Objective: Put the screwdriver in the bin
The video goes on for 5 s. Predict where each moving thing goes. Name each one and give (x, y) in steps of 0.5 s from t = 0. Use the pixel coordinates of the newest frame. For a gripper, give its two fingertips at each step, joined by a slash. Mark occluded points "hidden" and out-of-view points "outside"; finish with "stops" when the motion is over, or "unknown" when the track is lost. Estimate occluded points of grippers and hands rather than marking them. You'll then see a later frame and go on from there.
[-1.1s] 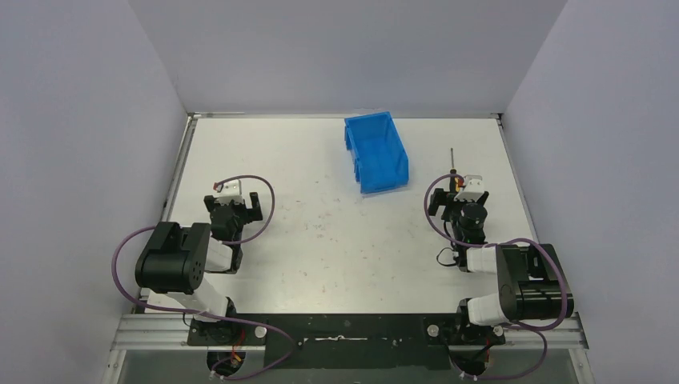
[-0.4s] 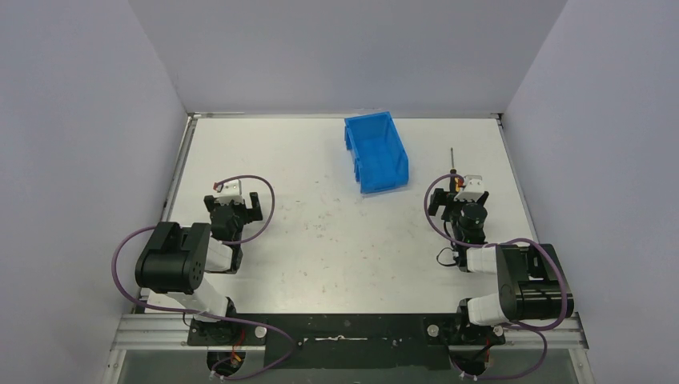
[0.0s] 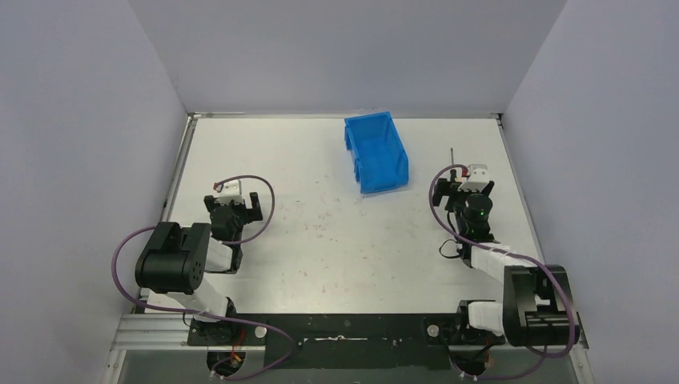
black and yellow screwdriver: (453, 173) (453, 173) (453, 173) (453, 173) (453, 173) (453, 173) (453, 173) (454, 169) (468, 134) (479, 107) hidden
right gripper: (440, 180)/(492, 182) (448, 156)/(497, 157) (454, 130)/(504, 131) (454, 112)/(504, 114) (449, 143)/(491, 147) (443, 172)/(478, 177) (439, 185)/(471, 189) (448, 184)/(460, 185) (461, 149)/(473, 151) (470, 123)/(483, 126) (438, 120)/(451, 121)

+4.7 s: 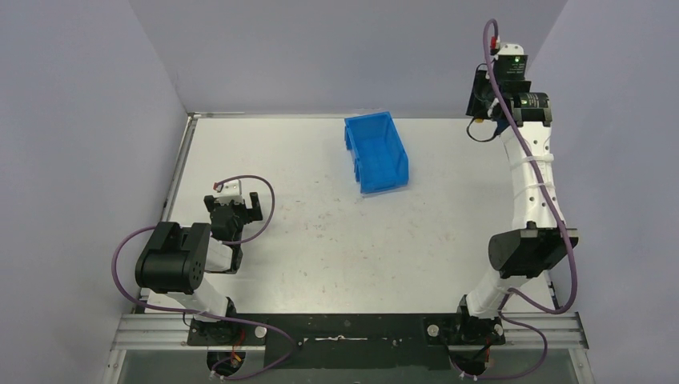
black and yellow screwdriver: (481, 97) hidden (373, 137) (372, 149) (371, 163) (376, 160) stops
right gripper: (471, 115)/(484, 117) (411, 124)/(424, 125) (383, 143)/(395, 142) (369, 164)/(380, 162) (371, 178)/(381, 174) (374, 176)/(388, 172) (372, 174)/(395, 169) (368, 160)/(402, 155) (365, 137)/(406, 133) (390, 117)/(435, 115) (434, 106)/(482, 107)

